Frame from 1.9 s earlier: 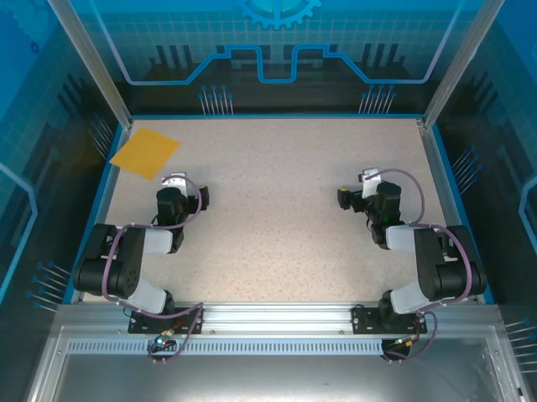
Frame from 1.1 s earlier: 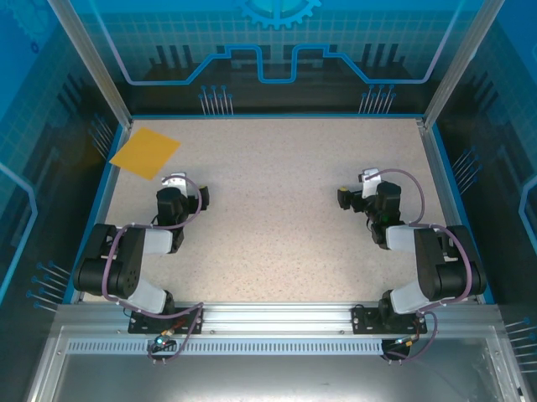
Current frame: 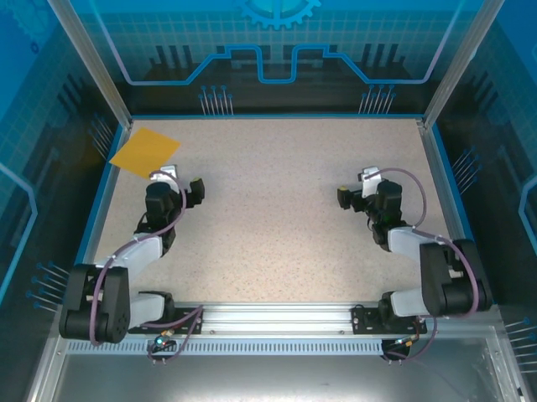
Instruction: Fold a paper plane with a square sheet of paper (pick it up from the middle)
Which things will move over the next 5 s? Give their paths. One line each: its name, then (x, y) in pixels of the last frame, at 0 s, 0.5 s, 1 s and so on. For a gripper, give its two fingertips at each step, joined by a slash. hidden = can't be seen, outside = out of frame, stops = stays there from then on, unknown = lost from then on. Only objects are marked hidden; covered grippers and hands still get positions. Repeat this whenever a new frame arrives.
square sheet of orange paper: (145, 152) (145, 152) (145, 152) (145, 152) (145, 152) (145, 152) (153, 161) (180, 169) (183, 170) (192, 172) (210, 180)
robot's left gripper: (167, 183)/(195, 180) (167, 163)/(193, 153) (164, 162)/(186, 147) (163, 167)/(184, 151) (153, 158)/(172, 142) (152, 169)/(170, 152) (162, 180)/(177, 160) (190, 188)/(207, 170) (184, 162)/(203, 145) (183, 179)/(200, 163) (209, 192)/(225, 176)
robot's right gripper: (343, 187)/(371, 181) (338, 176)/(364, 177) (313, 191)/(336, 192) (287, 197)/(310, 194) (277, 203)/(300, 199) (275, 203)/(298, 199) (276, 205)/(300, 202) (280, 205)/(305, 202) (282, 206)/(307, 203) (282, 210)/(307, 208) (285, 216)/(310, 215)

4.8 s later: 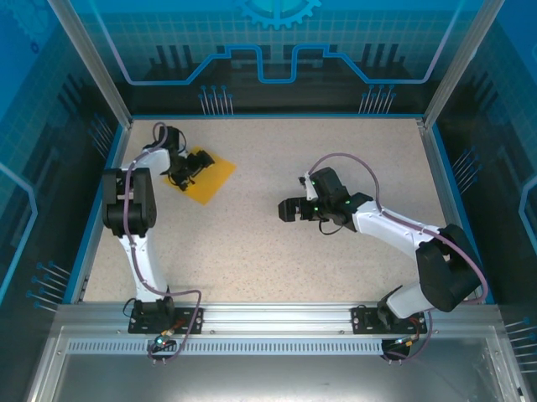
square sheet of orange paper: (201, 174) (224, 188) (248, 202) (248, 202) (274, 215) (277, 216) (280, 216) stops
robot's left gripper: (194, 184)/(211, 168) (235, 205)/(250, 188) (218, 205)/(235, 185) (182, 204)/(203, 184) (196, 200)/(216, 185) (206, 203)/(227, 190) (204, 206)/(226, 194) (204, 209)/(226, 197) (202, 209)/(225, 198) (199, 206)/(222, 195) (200, 204)/(223, 194)
robot's right gripper: (282, 211)/(307, 209) (283, 219)/(306, 220) (257, 227)/(275, 227) (233, 222)/(250, 222) (272, 239)/(286, 236) (271, 224)/(288, 222) (262, 233)/(278, 231) (275, 235)/(289, 232) (279, 228)/(298, 223) (265, 225)/(284, 222) (269, 235)/(287, 231)

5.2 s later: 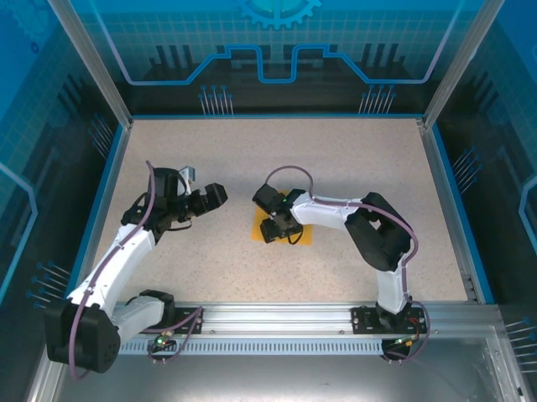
robot's left gripper: (202, 205)/(225, 195) (203, 207)/(226, 197) (204, 207)/(226, 197) (205, 203)/(227, 193) (205, 204)/(227, 194) (205, 204)/(227, 194) (204, 206)/(227, 196) (205, 208)/(227, 197) (224, 211)/(245, 204) (232, 213)/(253, 206) (241, 212)/(258, 205)
robot's right gripper: (271, 237)/(287, 231) (277, 243)/(293, 234) (267, 215)/(295, 209) (273, 217)/(301, 217) (274, 219)/(301, 222) (278, 219)/(298, 221) (280, 218)/(286, 218) (259, 205)/(265, 207) (275, 223)/(288, 227) (283, 220)/(299, 225) (284, 224)/(301, 228)

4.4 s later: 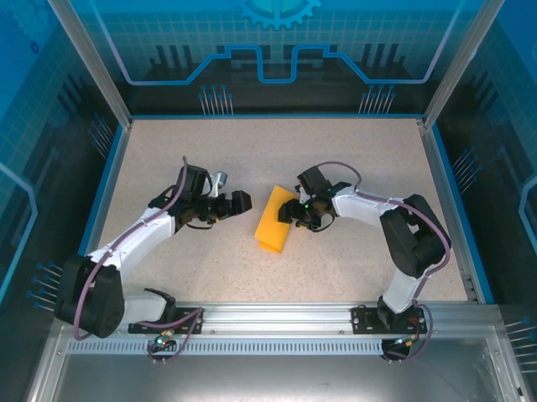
robot's left gripper: (231, 213)/(251, 205) (240, 212)/(257, 206) (242, 211)/(257, 206) (247, 215)/(263, 208) (269, 213)/(278, 207) (279, 214)/(280, 212) (284, 215)/(284, 215) (286, 210)/(286, 210) (282, 215)/(282, 215) (279, 215)/(279, 215) (269, 215)/(279, 212)
robot's right gripper: (281, 221)/(296, 225) (282, 224)/(299, 228) (288, 228)/(306, 231) (285, 221)/(303, 227) (283, 221)/(300, 228) (289, 224)/(305, 232) (290, 220)/(305, 229) (293, 220)/(308, 229) (298, 222)/(314, 231) (290, 221)/(304, 228) (287, 223)/(300, 229)

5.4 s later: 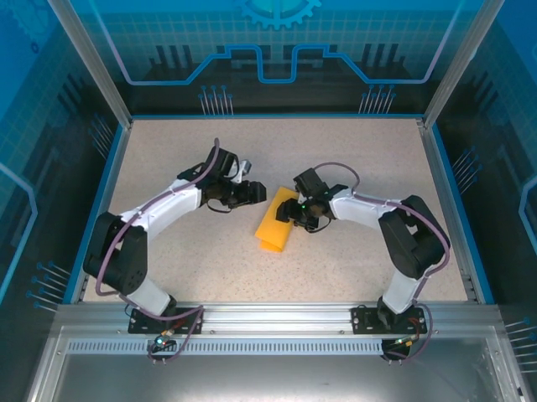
robot's left gripper: (250, 202)/(265, 198) (240, 204)/(255, 200) (240, 205)/(255, 201) (240, 204)/(255, 201) (241, 205)/(255, 201) (252, 208)/(256, 206) (252, 208)/(255, 206) (257, 207)/(258, 207) (267, 211)/(267, 211) (273, 218)/(273, 218) (272, 222)/(272, 222)

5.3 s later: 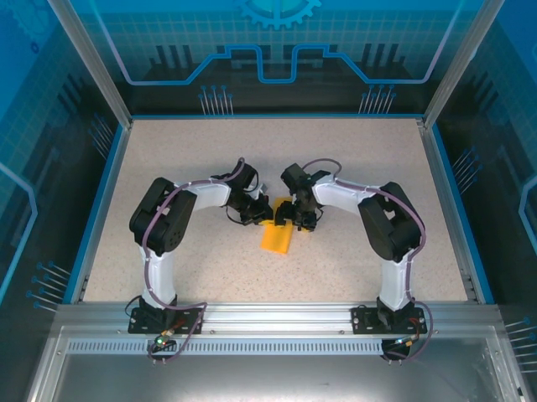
robot's right gripper: (281, 226)/(300, 230) (291, 220)/(291, 220) (284, 226)/(284, 226) (287, 233)/(287, 233) (283, 230)/(283, 230) (284, 238)/(284, 238) (281, 237)/(281, 237) (282, 244)/(282, 244) (279, 246)/(280, 247) (281, 249)/(282, 250) (282, 251)/(282, 251)

